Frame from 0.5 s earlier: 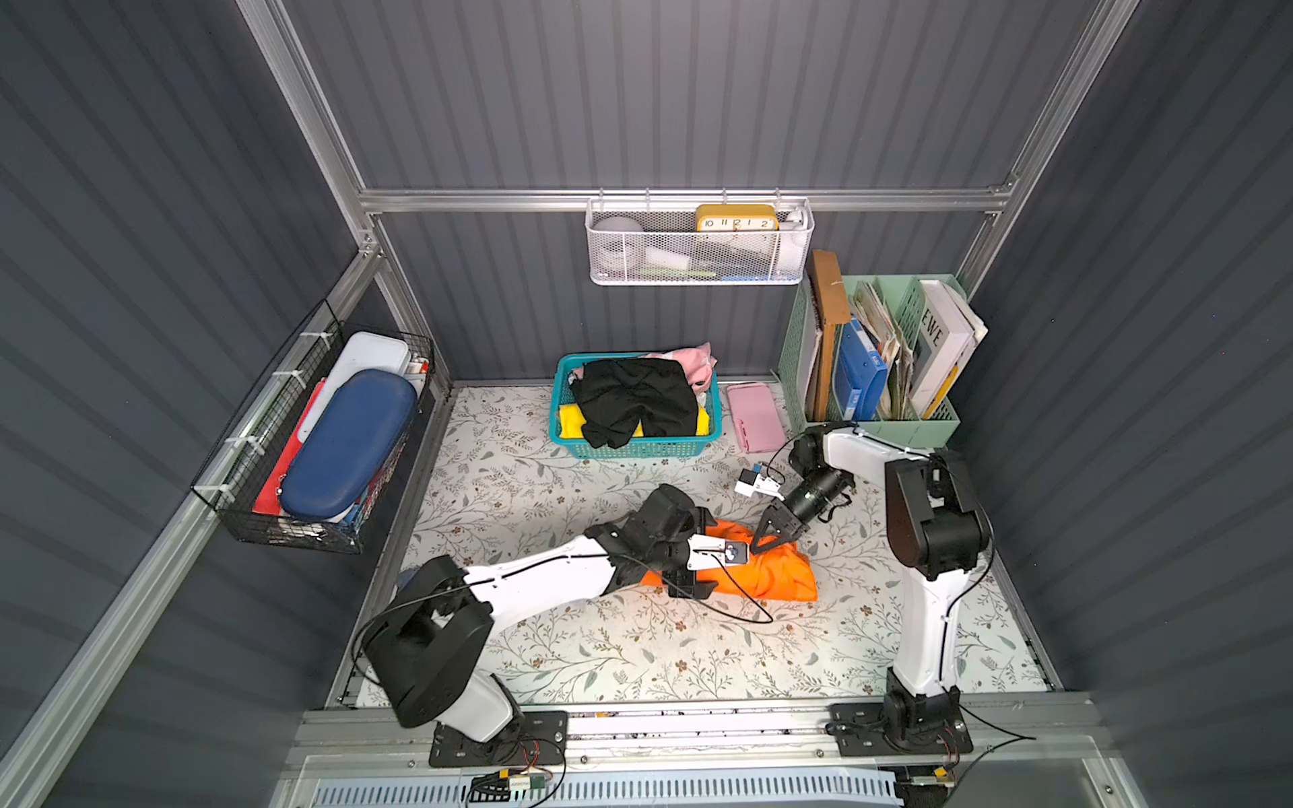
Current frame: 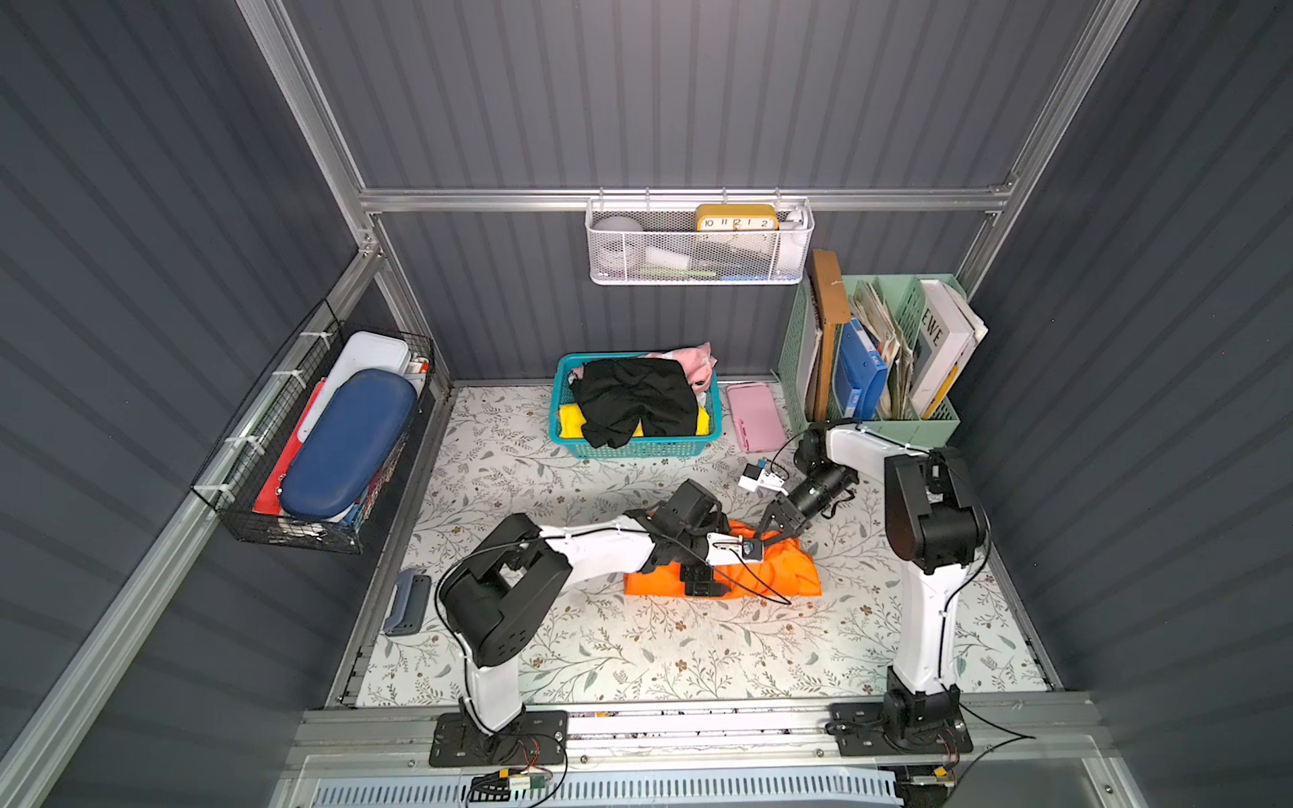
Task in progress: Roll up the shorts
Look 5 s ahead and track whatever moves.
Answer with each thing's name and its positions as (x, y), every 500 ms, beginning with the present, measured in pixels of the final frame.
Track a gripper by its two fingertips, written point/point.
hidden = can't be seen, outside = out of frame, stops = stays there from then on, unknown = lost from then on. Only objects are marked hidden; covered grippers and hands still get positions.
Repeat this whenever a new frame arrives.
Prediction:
orange shorts: (727, 568) (714, 520) (701, 473) (680, 427) (646, 382) (638, 390) (636, 390) (630, 389) stops
robot's left gripper: (731, 536)/(728, 587) (732, 558)/(732, 562) (713, 510)/(713, 515) (652, 343)/(654, 349) (637, 389)/(638, 394) (633, 381)/(640, 405) (636, 384)/(645, 414) (632, 382)/(642, 412) (613, 330)/(634, 374) (589, 350)/(623, 389) (526, 465)/(574, 479)
robot's right gripper: (753, 546)/(753, 546) (754, 541)/(754, 541) (781, 473)/(807, 463) (791, 470)/(823, 454) (774, 469)/(802, 451) (719, 395)/(748, 390) (666, 385)/(666, 385) (657, 398)/(657, 398) (658, 391)/(658, 391) (650, 386)/(677, 386) (766, 412)/(811, 404)

